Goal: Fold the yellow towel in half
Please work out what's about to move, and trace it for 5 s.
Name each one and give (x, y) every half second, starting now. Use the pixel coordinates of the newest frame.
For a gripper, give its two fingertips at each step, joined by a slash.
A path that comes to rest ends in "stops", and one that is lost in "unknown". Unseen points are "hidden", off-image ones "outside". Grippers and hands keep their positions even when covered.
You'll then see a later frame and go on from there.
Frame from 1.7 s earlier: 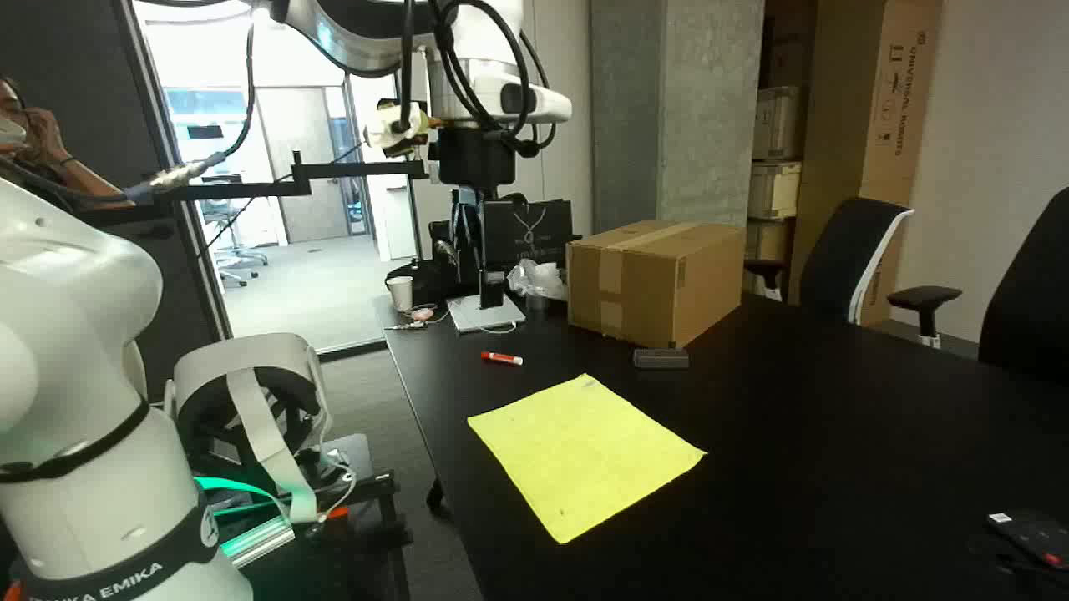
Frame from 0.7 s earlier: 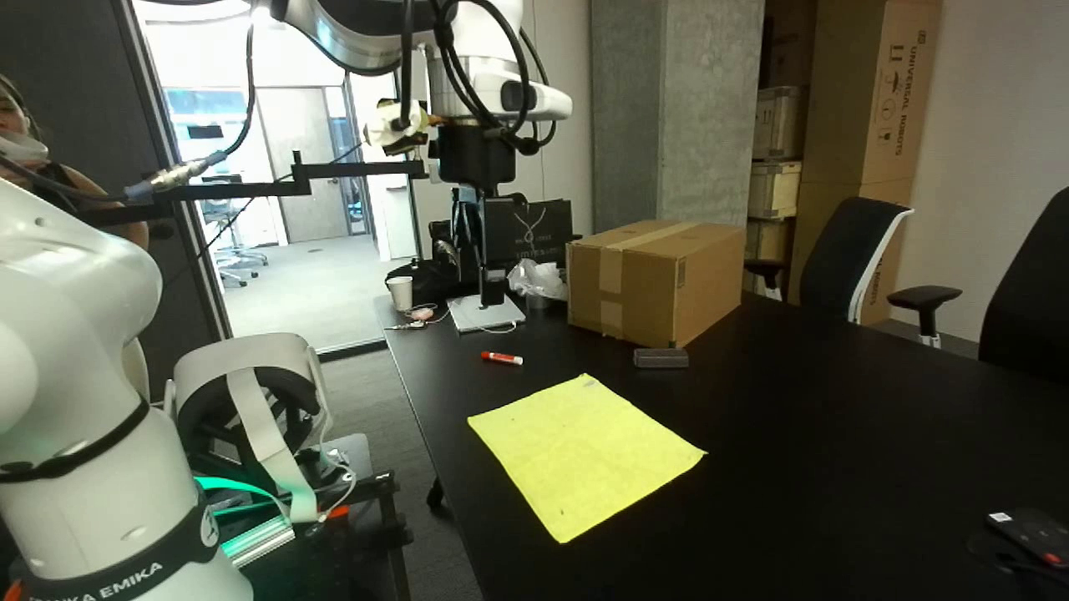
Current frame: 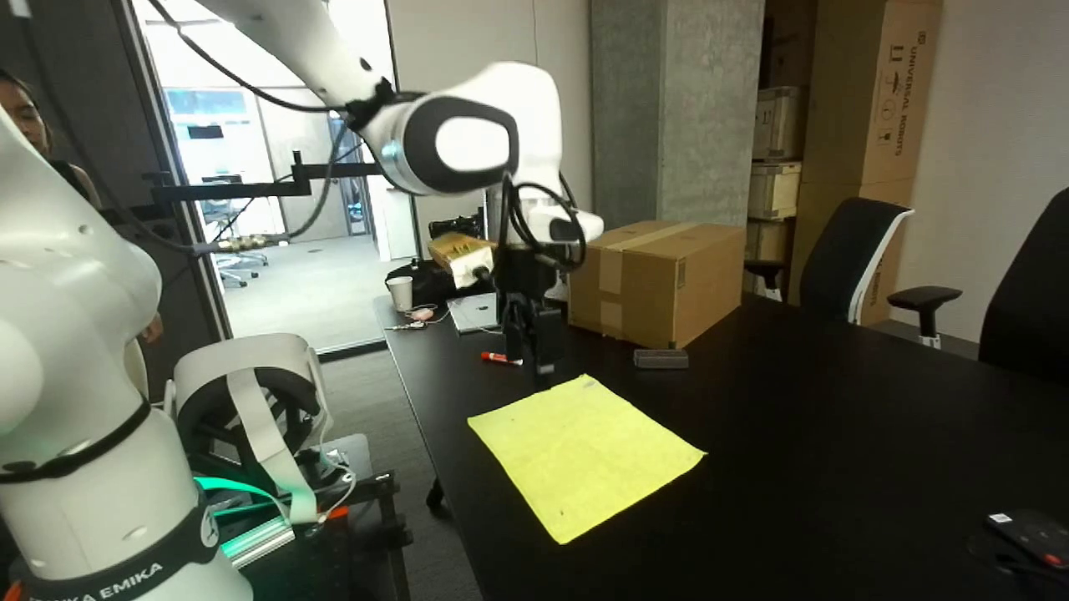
yellow towel: (585, 454) (585, 454) (585, 454) (585, 454) (585, 454) (585, 454) (585, 454) (586, 453) (587, 449) (590, 444) (598, 436)
gripper: (543, 388)/(516, 362) (552, 445)/(531, 411) (548, 468)/(529, 432) (539, 496)/(522, 457) (550, 521)/(533, 478) (562, 535)/(545, 491) (570, 551)/(552, 504) (569, 539)/(557, 508) (569, 510)/(567, 507) (574, 496)/(571, 492) (625, 441)/(623, 439)

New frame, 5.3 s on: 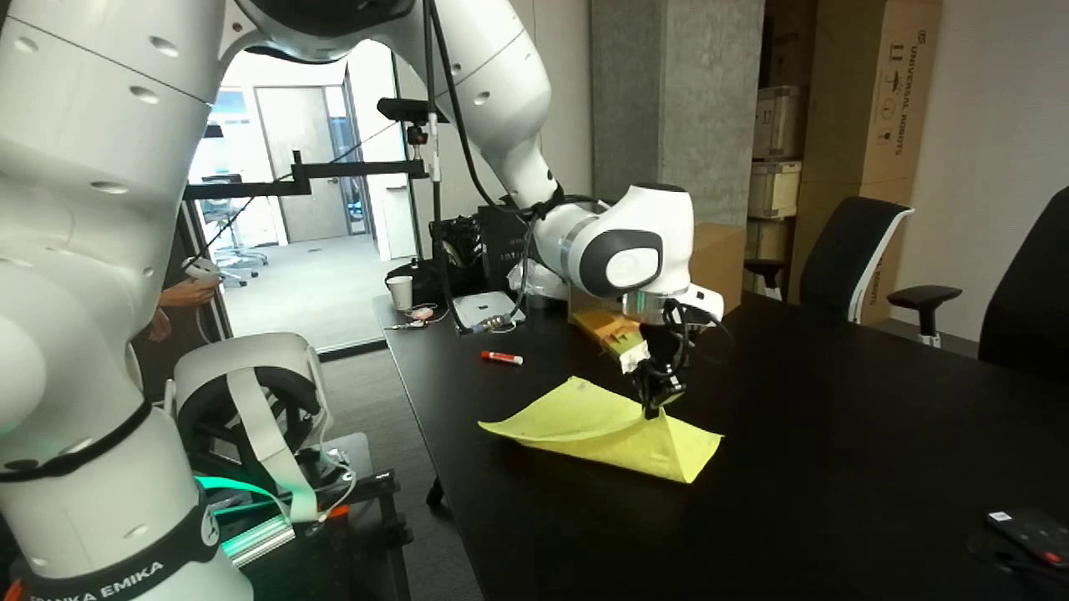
gripper: (651, 419)/(650, 418) (664, 400)/(663, 399) (683, 387)/(677, 383) (700, 406)/(676, 393) (629, 394)/(595, 379) (581, 400)/(542, 389) (577, 437)/(542, 426) (588, 451)/(555, 437) (580, 442)/(550, 425) (566, 440)/(541, 421) (560, 445)/(539, 425)

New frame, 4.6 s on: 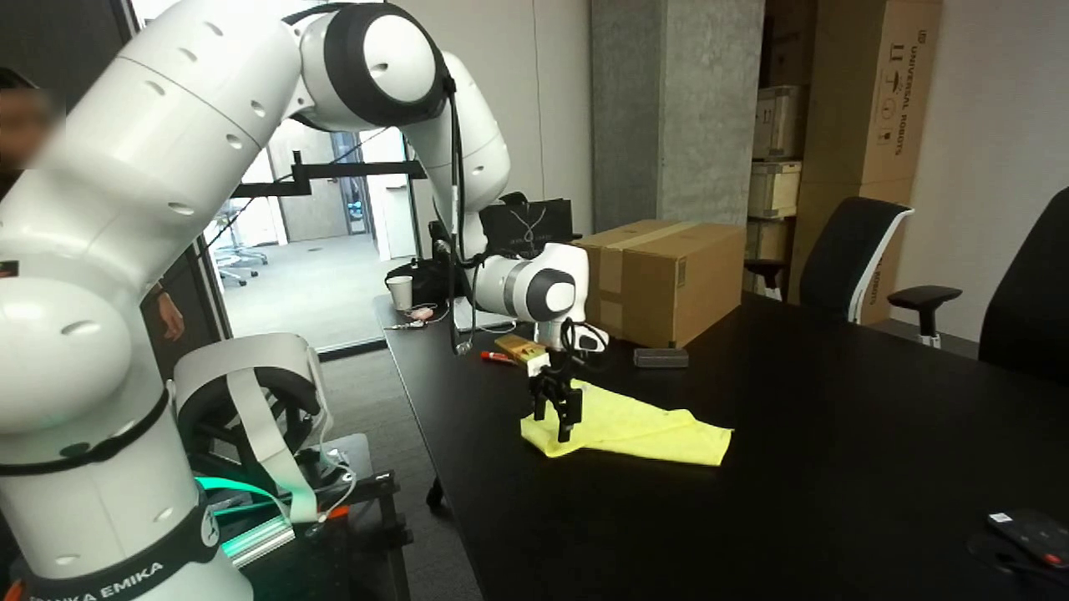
yellow towel: (623, 427) (623, 427) (623, 427) (623, 427) (623, 427) (627, 427) (636, 426) (633, 418) (630, 411) (633, 395) (632, 394)
gripper: (565, 441)/(541, 421) (559, 447)/(538, 427) (560, 451)/(542, 431) (555, 451)/(539, 433) (549, 448)/(543, 441) (548, 440)/(547, 439) (576, 416)/(575, 416) (593, 392)/(592, 392) (588, 378)/(587, 379) (590, 345)/(588, 345) (597, 353)/(596, 354)

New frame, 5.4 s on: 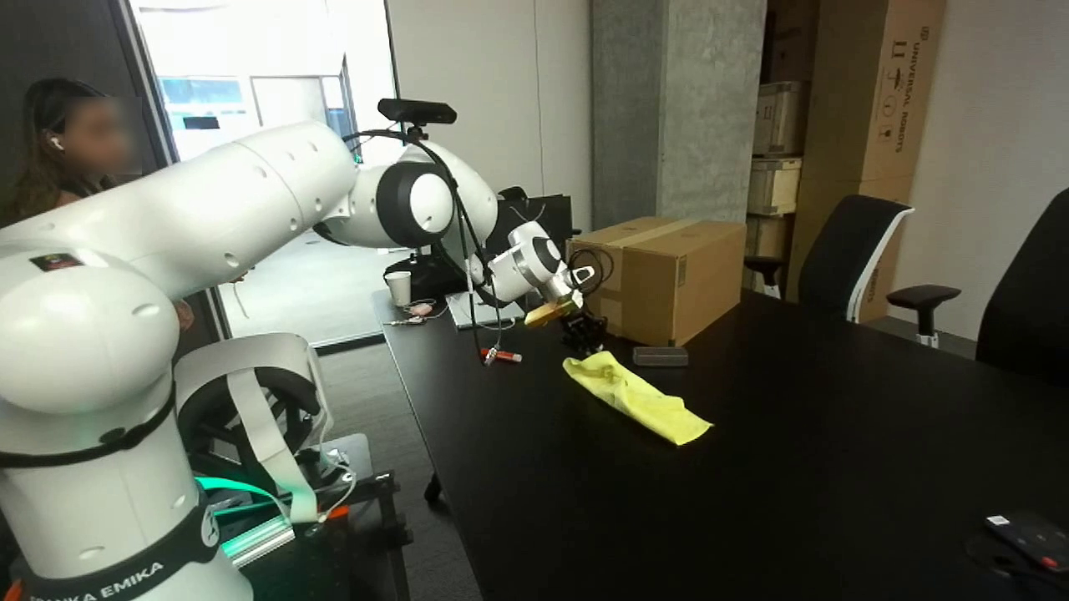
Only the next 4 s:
gripper: (605, 360)/(603, 361) (602, 360)/(601, 361) (610, 349)/(604, 351) (624, 308)/(600, 312) (659, 316)/(626, 320) (699, 316)/(664, 320) (699, 306)/(667, 308) (682, 302)/(651, 300) (658, 304)/(628, 299)

